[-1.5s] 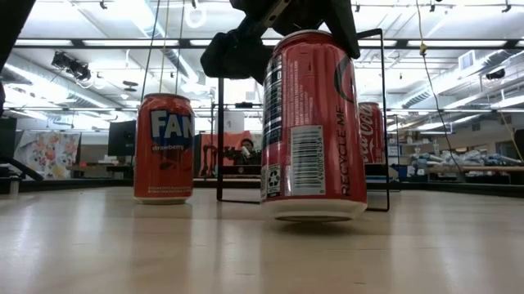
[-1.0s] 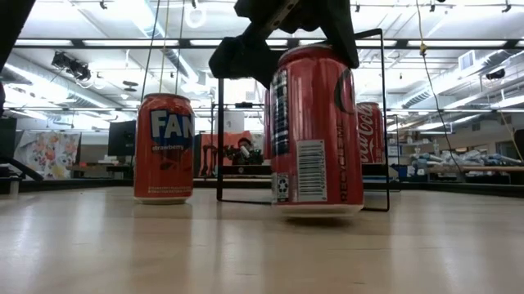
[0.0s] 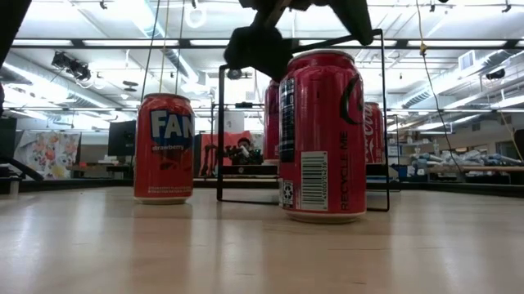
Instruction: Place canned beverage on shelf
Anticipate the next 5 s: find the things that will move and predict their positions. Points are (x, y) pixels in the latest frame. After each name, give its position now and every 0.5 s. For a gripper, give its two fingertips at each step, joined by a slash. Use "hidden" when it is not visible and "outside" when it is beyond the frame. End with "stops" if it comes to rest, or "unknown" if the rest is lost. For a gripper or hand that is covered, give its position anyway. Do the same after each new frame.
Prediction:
red Coke Zero can: (323, 136) (327, 134) (332, 131) (332, 131) (332, 131) (334, 131) (334, 131) (335, 131) (340, 130) (345, 129) (348, 129)
black metal shelf rack: (305, 131) (311, 131) (317, 131) stops
robot's left gripper: (309, 97)/(368, 44) (307, 94)/(336, 35) (250, 78)/outside (256, 99)/(273, 47) (279, 91)/(267, 45) (257, 81)/(198, 21) (163, 54)/outside (207, 21)/outside (268, 71)/(263, 13) (291, 91)/(300, 34) (290, 69)/outside
robot's right gripper: outside outside outside outside outside outside outside outside/(453, 14) outside/(411, 74) (391, 54)/(388, 109) (401, 113)/(398, 137)

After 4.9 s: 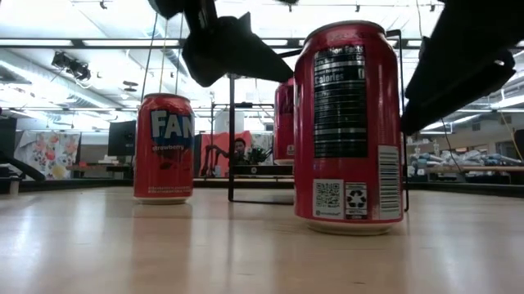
red Coke Zero can: (349, 129) (344, 129) (340, 128) (336, 128) (331, 127) (327, 127) (327, 127) (329, 127) (331, 128) (329, 90) (319, 26)
robot's left gripper: (289, 77)/outside (285, 76)/(292, 2) (301, 84)/(317, 19) (277, 92)/(280, 23) (259, 91)/(257, 27) (251, 85)/(247, 7) (270, 65)/outside (276, 62)/outside (277, 61)/outside (275, 52)/outside outside
robot's right gripper: (405, 103)/(400, 133) (415, 100)/(409, 128) (381, 117)/(384, 133) (375, 125)/(378, 138) (415, 66)/(407, 99) (438, 53)/(428, 104) (360, 39)/(361, 103) (312, 41)/(320, 100) (296, 86)/(308, 129) (289, 92)/(299, 129) outside/(298, 2)

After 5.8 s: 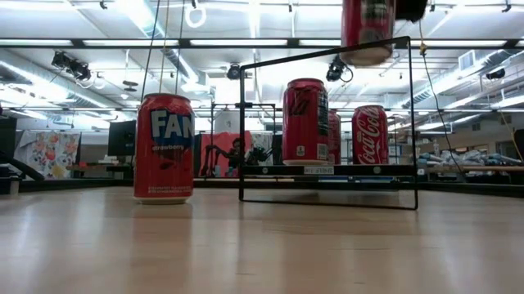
red Coke Zero can: (368, 20) (386, 85) (380, 109) (376, 115) stops
robot's left gripper: outside outside outside outside outside (207, 37)/outside (182, 53)/(182, 32) (167, 89)/(185, 70) (167, 107)/(183, 91) (165, 119)/(184, 106) (165, 119)/(182, 102)
robot's right gripper: outside/(355, 25) (364, 69)/(367, 93) (361, 92)/(360, 112) (358, 94)/(355, 115) (351, 74)/(348, 100) (341, 35)/(341, 61) outside/(342, 15) outside outside/(360, 1) stops

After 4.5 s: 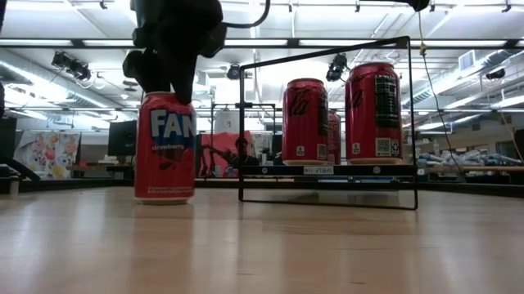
strawberry Fanta can: (165, 148) (163, 146) (161, 142) (159, 138) (179, 140) (184, 143) (184, 143) (184, 143) (184, 143) (184, 143) (177, 142)
robot's left gripper: (165, 119)/(184, 106) (165, 119)/(182, 102) (177, 107)/(148, 79) (187, 95)/(131, 74) (211, 72)/(169, 42) (198, 70)/(186, 28) (201, 59)/(234, 32) (193, 97)/(237, 76) (190, 104)/(232, 86) (191, 110)/(221, 96) (206, 107)/(217, 95)
robot's right gripper: outside/(359, 1) outside/(359, 1) outside outside outside outside outside outside outside outside outside

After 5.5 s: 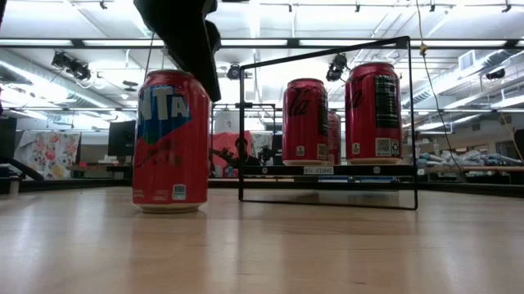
strawberry Fanta can: (170, 141) (170, 141) (170, 141) (170, 141) (170, 141) (170, 141) (170, 141) (174, 141) (183, 142) (181, 142) (171, 140)
robot's left gripper: (217, 102)/(211, 90) (212, 34)/outside (149, 24)/outside outside outside (100, 72)/(78, 45) (133, 114)/(120, 100) (153, 116)/(142, 107) (150, 119)/(140, 107) (154, 120)/(146, 108) (156, 125)/(148, 115)
robot's right gripper: outside outside outside outside/(221, 17) outside/(229, 10) (189, 36)/(221, 80) (193, 85)/(225, 112) (163, 36)/(202, 91) (202, 78)/(232, 108) (175, 63)/(212, 110) (197, 100)/(231, 120)

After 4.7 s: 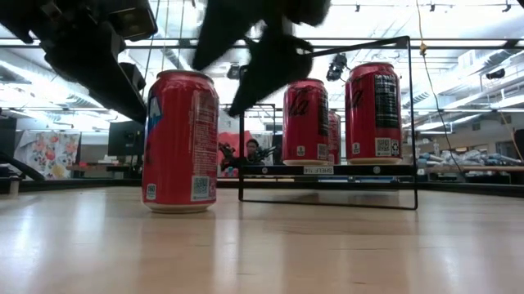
strawberry Fanta can: (180, 141) (166, 139) (153, 137) (153, 136) (165, 136) (168, 118) (177, 81) (220, 12) (270, 33) (320, 54) (364, 80)
robot's left gripper: (152, 123)/(143, 112) (158, 124)/(153, 114) (156, 125)/(150, 115) (139, 126)/(128, 111) (148, 118)/(137, 100) (151, 115)/(142, 97) (139, 95)/(132, 71) (140, 93)/(135, 68) (143, 93)/(140, 68) (155, 91)/(155, 67) (165, 94)/(167, 71)
robot's right gripper: (197, 71)/(231, 115) (191, 99)/(226, 122) (172, 58)/(217, 106) (149, 84)/(210, 128) (138, 88)/(193, 122) (142, 93)/(188, 122) (138, 21)/(181, 71) outside outside outside/(334, 20) (353, 57)/(354, 74)

